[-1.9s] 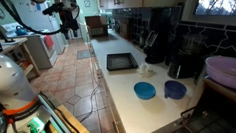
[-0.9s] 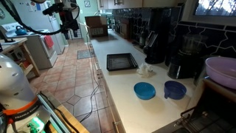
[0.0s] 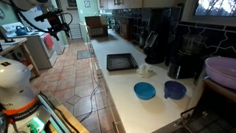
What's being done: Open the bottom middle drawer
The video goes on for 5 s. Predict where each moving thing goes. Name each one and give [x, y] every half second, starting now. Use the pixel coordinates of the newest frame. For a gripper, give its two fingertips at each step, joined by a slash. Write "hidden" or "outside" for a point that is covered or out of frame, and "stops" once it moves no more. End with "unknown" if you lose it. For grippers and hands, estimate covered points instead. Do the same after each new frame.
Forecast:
gripper: [69, 37]/[59, 41] [76, 47]/[67, 51] [82, 54]/[73, 58] [82, 54]/[74, 58] [84, 58]/[76, 62] [87, 62]/[81, 66] [93, 63]/[88, 68] [93, 63]/[88, 67] [96, 63]/[90, 68] [98, 65]/[92, 70] [98, 67]/[92, 72]

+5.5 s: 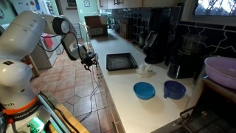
wooden kitchen drawer: [114, 72] [109, 73] [105, 73] [96, 74] [90, 75] [87, 75] [88, 75] stops
gripper: [97, 67]/[91, 71] [96, 68]/[90, 72] [91, 69]/[85, 73] [78, 71]/[72, 76] [71, 73]/[64, 77] [73, 73]/[67, 77] [73, 73]/[67, 78] [69, 69]/[62, 74] [67, 63]/[59, 66] [70, 60]/[61, 60] [80, 56]/[72, 55]

